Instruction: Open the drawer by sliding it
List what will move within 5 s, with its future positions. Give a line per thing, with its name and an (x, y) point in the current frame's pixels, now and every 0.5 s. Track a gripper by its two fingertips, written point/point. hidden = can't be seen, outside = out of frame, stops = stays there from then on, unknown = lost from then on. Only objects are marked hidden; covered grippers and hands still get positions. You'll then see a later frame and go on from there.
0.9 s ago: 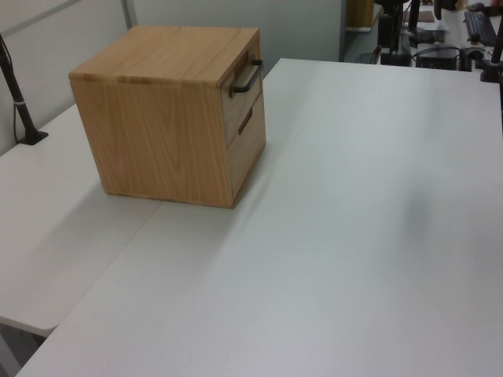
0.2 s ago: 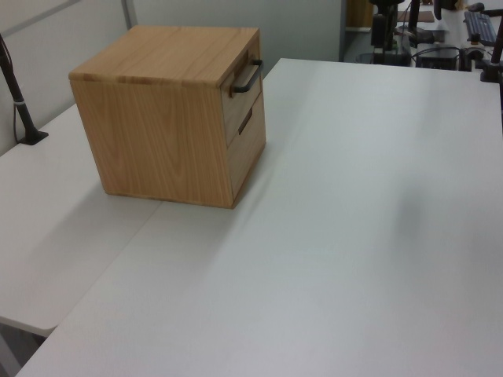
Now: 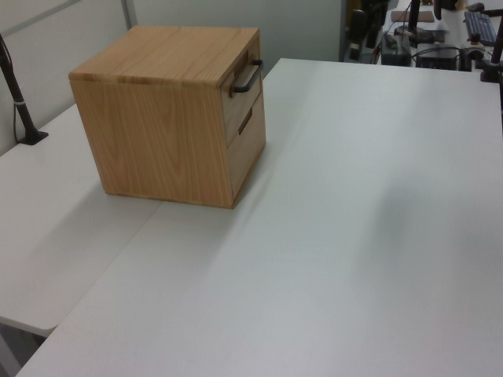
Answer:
wooden drawer with black handle: (190, 87) (190, 87) (190, 87) (190, 87) (190, 87) (190, 87) (201, 88) (226, 89) (255, 91) (275, 93) (285, 94)
gripper: (368, 49)/(353, 59) (342, 53)/(309, 49) (311, 60)/(283, 45) (286, 71)/(262, 57) (265, 83)/(247, 70) (255, 82)/(249, 77) (262, 82)/(257, 79) (294, 84)/(288, 80) (327, 86)/(322, 83) (350, 87)/(344, 85) (379, 90)/(357, 86)

